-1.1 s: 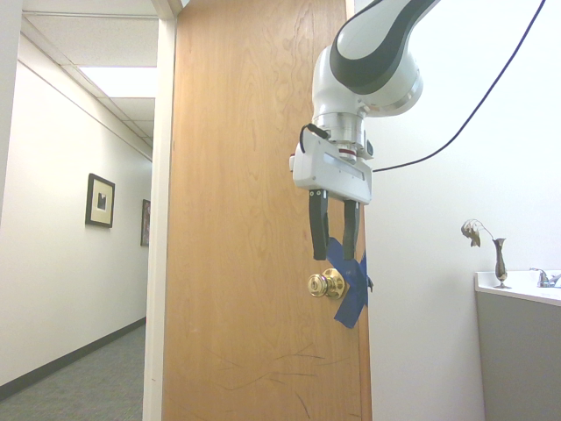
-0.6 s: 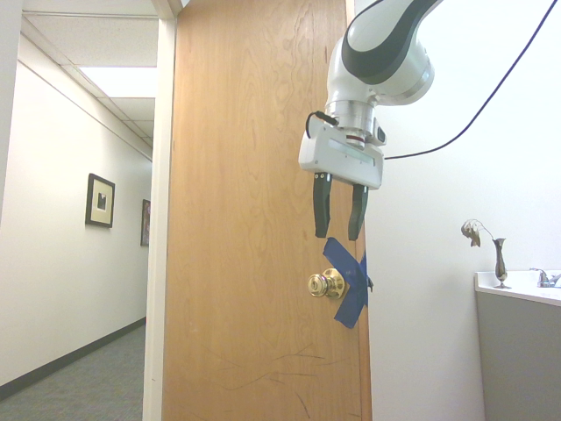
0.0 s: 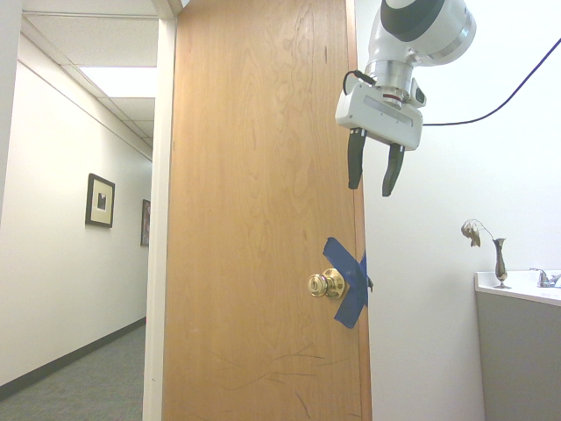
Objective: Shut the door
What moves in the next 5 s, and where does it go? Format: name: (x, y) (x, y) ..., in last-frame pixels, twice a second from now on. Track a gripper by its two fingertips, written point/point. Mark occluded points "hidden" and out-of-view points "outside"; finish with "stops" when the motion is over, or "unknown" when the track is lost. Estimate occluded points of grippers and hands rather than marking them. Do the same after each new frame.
wooden door: (266, 215) (266, 215) (266, 215) (260, 215) (212, 215) (128, 215) (124, 215) (119, 215) (114, 215) (110, 215) (109, 215)
robot gripper: (353, 188)/(386, 195) (382, 182)/(417, 190) (397, 193)/(433, 200) (345, 227)/(378, 235) (254, 240)/(290, 250) (165, 227)/(202, 232) (141, 210)/(175, 221) (118, 193)/(148, 211) (104, 183)/(126, 200) (111, 178)/(119, 183) (127, 161)/(131, 165)

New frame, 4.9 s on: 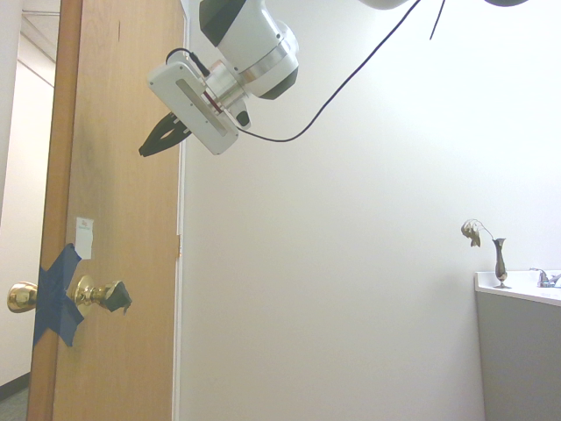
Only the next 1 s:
wooden door: (111, 215) (102, 215) (93, 215)
robot gripper: (140, 152)/(144, 155) (75, 200)/(79, 204) (10, 248)/(14, 253)

